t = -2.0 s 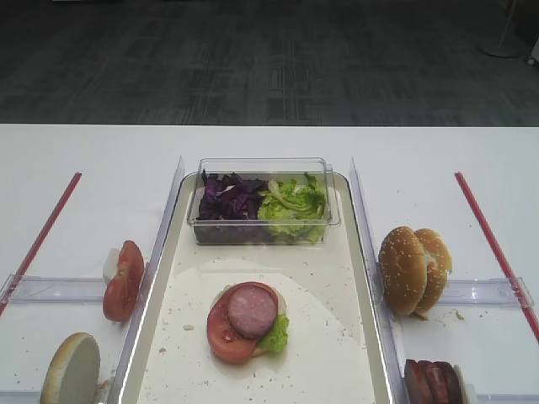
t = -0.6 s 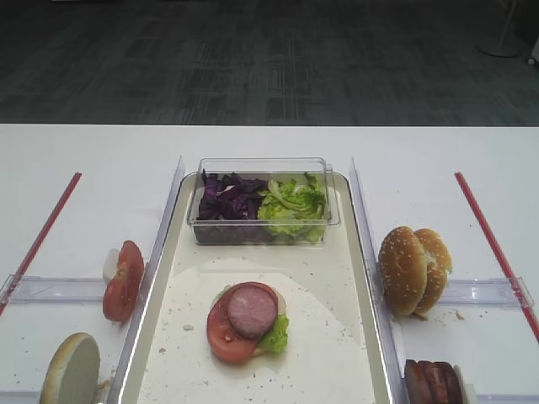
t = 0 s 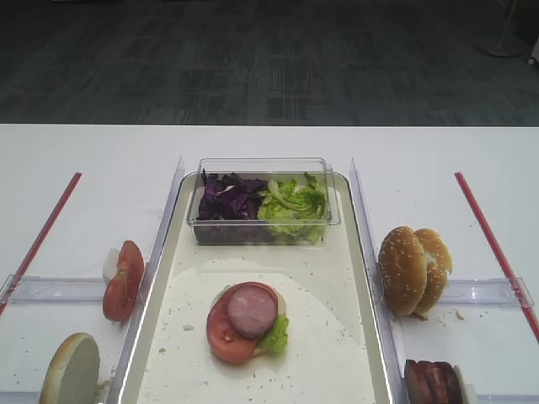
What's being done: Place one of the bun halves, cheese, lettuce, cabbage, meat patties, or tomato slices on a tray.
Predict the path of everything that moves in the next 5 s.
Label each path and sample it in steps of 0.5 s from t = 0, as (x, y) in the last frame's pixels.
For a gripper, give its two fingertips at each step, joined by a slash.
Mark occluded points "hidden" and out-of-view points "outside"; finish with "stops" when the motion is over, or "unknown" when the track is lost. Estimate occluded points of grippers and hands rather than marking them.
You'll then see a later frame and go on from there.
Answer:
robot's left gripper: outside outside (29, 133)/(65, 133) (55, 157)/(89, 158) (80, 160)/(113, 161) (161, 167)/(192, 174) (212, 178)/(242, 189) (217, 167)/(246, 179) (229, 181)/(255, 191) (222, 179)/(246, 187) (222, 180)/(245, 189)

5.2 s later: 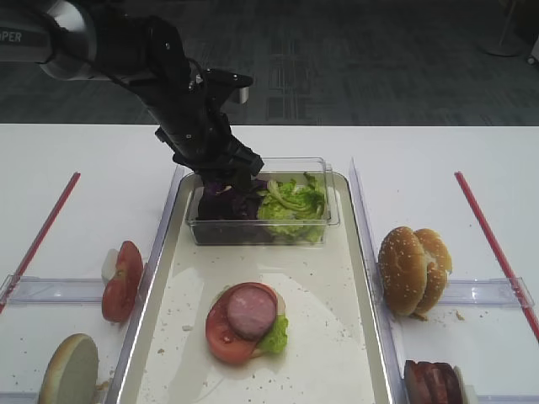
purple cabbage shreds: (232, 195) (232, 196) (232, 199) (232, 201) (232, 202) (231, 202) (230, 196) (228, 186) (226, 175) (224, 172) (223, 169)
robot's left gripper: (222, 181)/(245, 189) (224, 191)/(246, 199) (227, 197)/(248, 205) (230, 198)/(248, 205) (233, 200)/(246, 205) (239, 203)/(243, 205) (239, 200)/(243, 202) (243, 183)/(247, 184) (242, 157)/(247, 158) (238, 161)/(243, 163) (237, 162)/(241, 163)

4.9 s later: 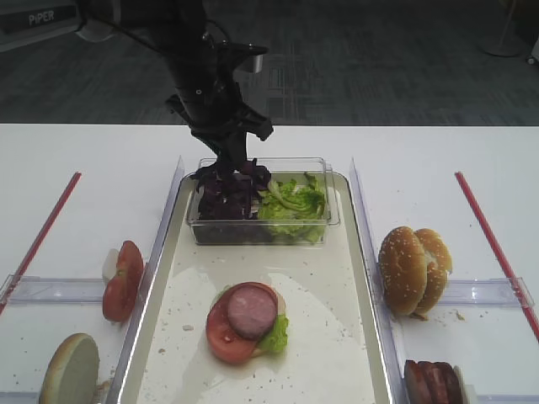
purple cabbage shreds: (223, 173) (223, 155) (248, 143) (249, 148) (239, 198) (225, 271) (231, 285) (236, 297) (238, 307) (236, 313) (233, 317)
robot's left gripper: (237, 163)/(241, 165) (238, 145)/(242, 146) (272, 134)/(277, 136) (264, 140)/(269, 142) (265, 183)/(270, 186) (244, 277)/(249, 281) (248, 291)/(253, 295) (261, 292)/(266, 296) (266, 298)/(271, 302) (253, 305)/(257, 309) (251, 308)/(255, 312)

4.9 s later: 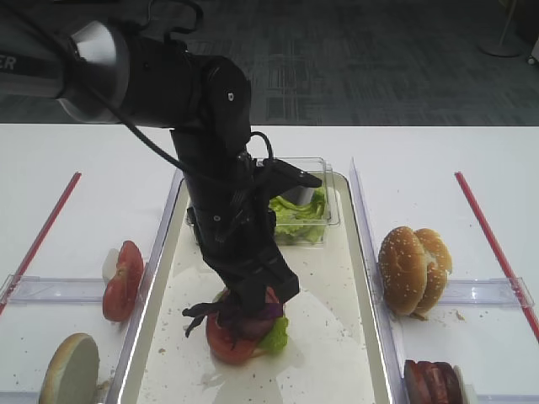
robot's left gripper: (251, 308)/(255, 312) (250, 311)/(255, 315) (257, 308)/(262, 313) (256, 305)/(263, 312) (252, 296)/(267, 310) (245, 286)/(276, 315) (234, 287)/(265, 317) (232, 256)/(264, 285) (226, 240)/(257, 270) (193, 219)/(224, 247) (112, 186)/(148, 203)

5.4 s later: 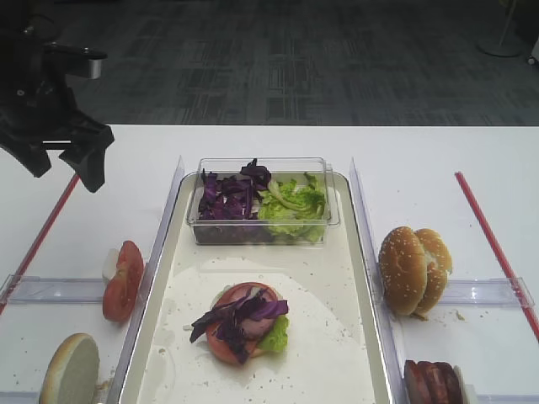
robot's left gripper: (49, 173)/(88, 183) (18, 170)/(58, 177) (20, 174)/(61, 179) (6, 143)/(49, 149) outside/(8, 161) outside outside outside stops

